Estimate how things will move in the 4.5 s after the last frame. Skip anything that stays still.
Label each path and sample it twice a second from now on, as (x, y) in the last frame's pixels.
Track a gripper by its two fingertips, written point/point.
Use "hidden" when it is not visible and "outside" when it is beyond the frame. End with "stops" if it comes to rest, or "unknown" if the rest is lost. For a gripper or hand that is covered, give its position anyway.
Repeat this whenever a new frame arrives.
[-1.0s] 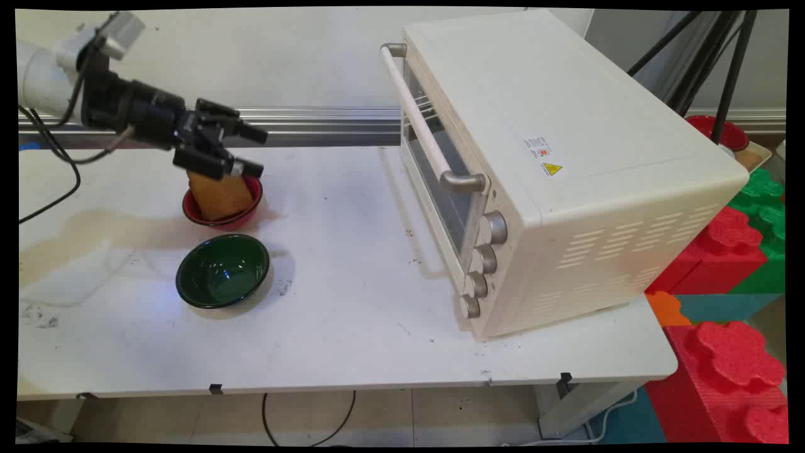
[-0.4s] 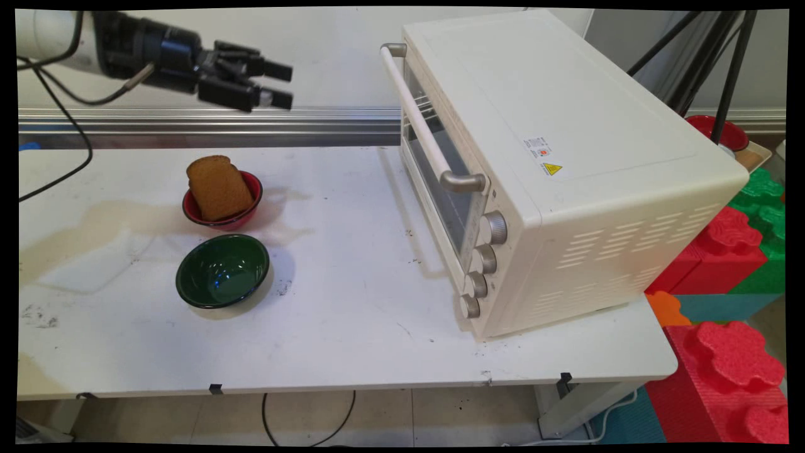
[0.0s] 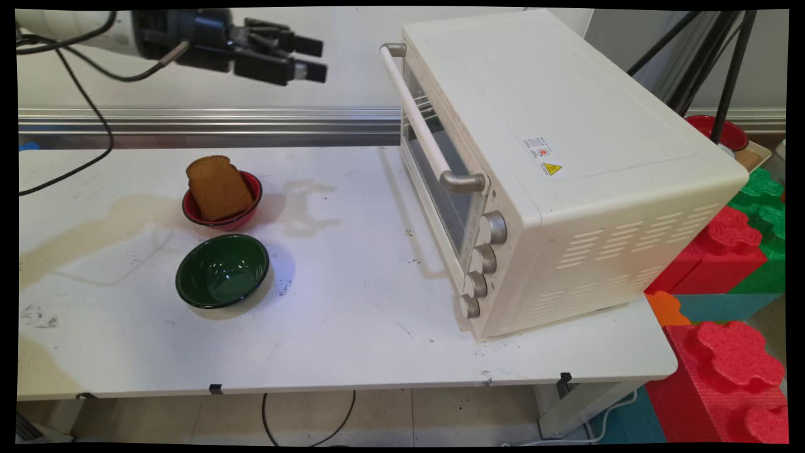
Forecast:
toaster oven glass door with handle: (435, 160) (435, 160) (435, 160) (435, 160) (434, 160) (424, 163) (413, 168) (397, 183) (380, 197) (367, 209)
black robot gripper: (326, 74)/(322, 49) (370, 72)/(363, 46) (404, 78)/(400, 63) (417, 91)/(411, 86) (427, 103)/(419, 107) (413, 110)/(406, 115) (396, 121)/(390, 126) (365, 153)/(359, 158) (333, 186)/(329, 190) (308, 211)/(304, 215)

